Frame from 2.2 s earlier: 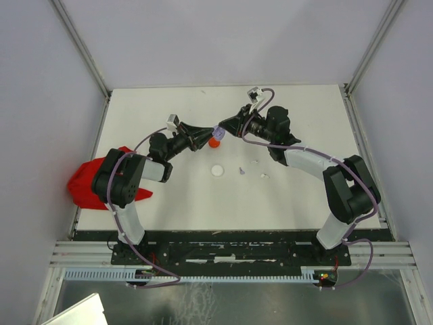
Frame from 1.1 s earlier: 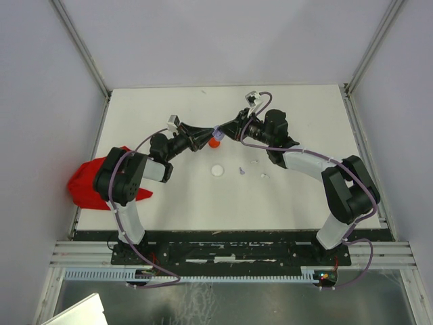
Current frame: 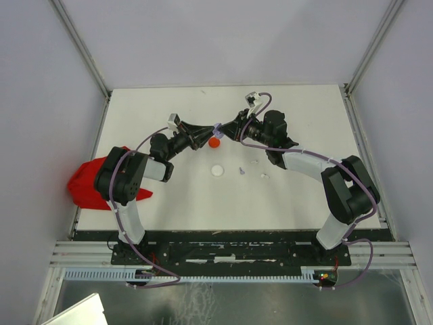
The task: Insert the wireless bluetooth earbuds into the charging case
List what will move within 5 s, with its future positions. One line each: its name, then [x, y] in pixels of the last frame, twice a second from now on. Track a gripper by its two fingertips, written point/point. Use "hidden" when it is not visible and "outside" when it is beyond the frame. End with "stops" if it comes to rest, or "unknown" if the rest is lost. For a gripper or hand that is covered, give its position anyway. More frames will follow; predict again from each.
purple charging case: [218, 131] [218, 130] [215, 127] [213, 129] [211, 133] [209, 132] [208, 131] [207, 131] [207, 131] [207, 133] [204, 133]
purple earbud: [219, 129] [219, 128] [215, 125] [213, 127] [211, 131] [209, 130] [208, 129] [207, 129] [207, 129] [207, 131] [204, 131]
purple earbud: [242, 171] [242, 171] [242, 171] [242, 171] hidden hidden hidden hidden hidden [230, 173] [229, 174]
robot's left gripper: [215, 130]/[214, 127] [215, 130]/[214, 127] [210, 127]/[209, 125] [209, 130]/[208, 127] [208, 132]/[207, 129] [205, 132]/[204, 129] [203, 131]/[202, 128] [203, 131]/[202, 128] [203, 132]/[202, 129] stops
robot's right gripper: [219, 128]/[221, 127] [219, 126]/[224, 124] [236, 128]/[245, 126] [244, 175]/[253, 171] [241, 183]/[251, 178] [234, 178]/[244, 173] [231, 176]/[241, 172] [227, 172]/[237, 168] [227, 171]/[236, 167] [224, 172]/[234, 168] [220, 172]/[229, 168]

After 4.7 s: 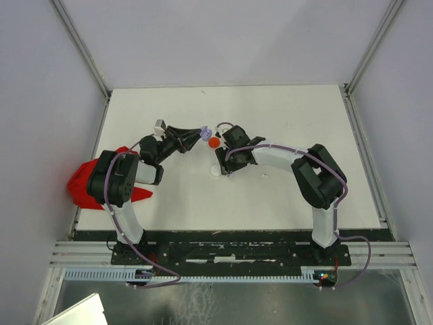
purple charging case: [206, 133] [203, 133] [203, 133] [202, 133] [202, 133] [202, 133] [202, 133] [201, 132] [200, 132] stops
purple earbud: [206, 131] [203, 131] [203, 131] [202, 131] [202, 131] [202, 131] [202, 131] [201, 130] [200, 130] stops
robot's left gripper: [201, 133]/[201, 130] [199, 133]/[198, 130] [199, 133]/[198, 130] [198, 133]/[197, 130] [198, 132]/[197, 130] [198, 132]/[197, 129] [198, 132]/[197, 129] [197, 132]/[196, 129] [196, 132]/[195, 129] stops
robot's right gripper: [222, 173]/[232, 169] [219, 172]/[229, 168] [219, 172]/[229, 167] [215, 175]/[225, 169] [217, 178]/[226, 173] [221, 182]/[230, 176] [222, 164]/[231, 159] [228, 174]/[237, 169] [229, 177]/[237, 172] [227, 175]/[235, 171] [228, 174]/[233, 171]

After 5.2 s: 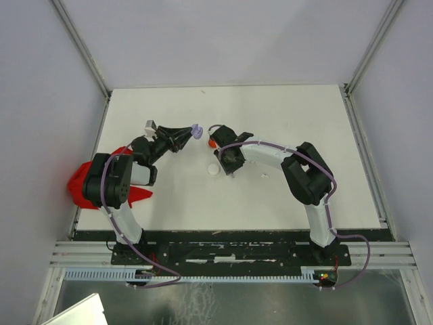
purple charging case: [197, 131] [197, 131] [197, 131] [209, 136] [216, 139] [217, 139] [217, 138] [217, 138] [218, 137] [220, 134] [218, 132]
purple earbud: [197, 129] [197, 129] [197, 129] [209, 134] [216, 137] hidden hidden hidden hidden [220, 132] [218, 130]
purple earbud: [231, 174] [231, 174] [233, 168] hidden [216, 133] [216, 135] [216, 135] [216, 135] stops
robot's left gripper: [193, 131]/[192, 129] [193, 132]/[192, 129] [193, 132]/[192, 129] [204, 135]/[203, 133] [212, 138]/[212, 135] [215, 137]/[215, 134] [216, 137]/[215, 134] [216, 137]/[215, 134] [216, 137]/[215, 134] [216, 134]/[216, 131] [215, 132]/[215, 128]
robot's right gripper: [227, 173]/[232, 171] [229, 172]/[231, 171] [230, 164]/[231, 164] [224, 131]/[224, 131] [217, 129]/[217, 129] [216, 133]/[216, 132] [216, 133]/[216, 133] [217, 133]/[218, 133] [218, 133]/[218, 133] [215, 136]/[220, 131] [225, 128]/[239, 118]

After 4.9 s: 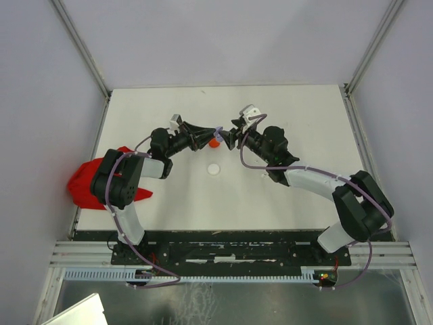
purple charging case: [219, 134] [217, 128] [221, 131] [222, 133] [221, 134] [209, 137] [202, 142] [199, 144] stops
robot's left gripper: [216, 133]/[216, 130] [212, 127]/[211, 124] [220, 132]/[219, 129] [219, 135]/[218, 131] [218, 138]/[217, 134] [203, 138]/[203, 135] [197, 143]/[198, 140] [195, 145]/[196, 142] [190, 148]/[194, 140] [180, 151]/[184, 140] [175, 149]/[179, 139]
robot's right gripper: [219, 131]/[231, 121] [232, 137]/[252, 126] [223, 146]/[241, 133] [223, 139]/[241, 127] [226, 138]/[244, 125] [242, 134]/[263, 125] [231, 156]/[249, 146] [225, 166]/[241, 156] [214, 172]/[229, 161] [208, 173]/[223, 161] [207, 174]/[222, 161]

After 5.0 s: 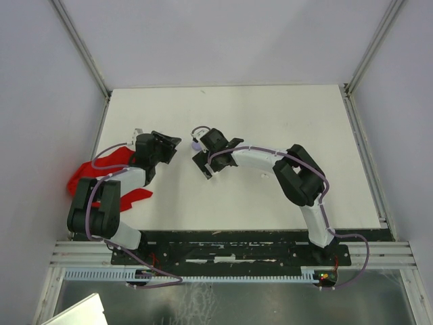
white charging case: [212, 169] [217, 167] [224, 164] [227, 161] [225, 162] [225, 162] hidden hidden hidden [226, 148] [225, 147]
robot's left gripper: [175, 149]/[179, 139] [175, 150]/[179, 140] [176, 152]/[180, 142] [181, 151]/[184, 141] [183, 148]/[187, 138] [183, 148]/[186, 138] [186, 145]/[189, 136] [202, 145]/[204, 138] [215, 146]/[218, 140] [219, 149]/[222, 144] [222, 148]/[224, 144]
robot's right gripper: [207, 174]/[223, 161] [214, 170]/[230, 157] [231, 165]/[248, 154] [223, 166]/[239, 154] [221, 167]/[234, 157] [221, 165]/[231, 157] [223, 162]/[232, 156] [226, 151]/[234, 145] [223, 153]/[230, 145] stops

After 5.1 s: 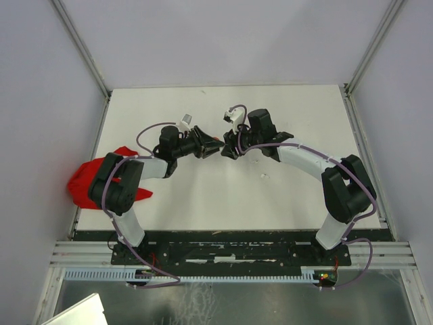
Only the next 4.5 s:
white charging case: [225, 147] [225, 147] [226, 145] [226, 143] [226, 141] [227, 138] [224, 134] [220, 130] [220, 132] [220, 133]
robot's left gripper: [222, 148]/[224, 144] [223, 147]/[224, 145] [223, 146]/[224, 144] [224, 142]/[225, 140] [225, 139]/[225, 137] [225, 137]/[225, 135] [225, 136]/[224, 133] [217, 130]/[216, 127] stops
robot's right gripper: [222, 153]/[229, 145] [222, 153]/[229, 145] [225, 145]/[240, 134] [232, 140]/[251, 132] [231, 145]/[250, 139] [231, 145]/[250, 139] [231, 143]/[250, 138] [246, 153]/[266, 148] [257, 171]/[275, 166] [262, 178]/[277, 172]

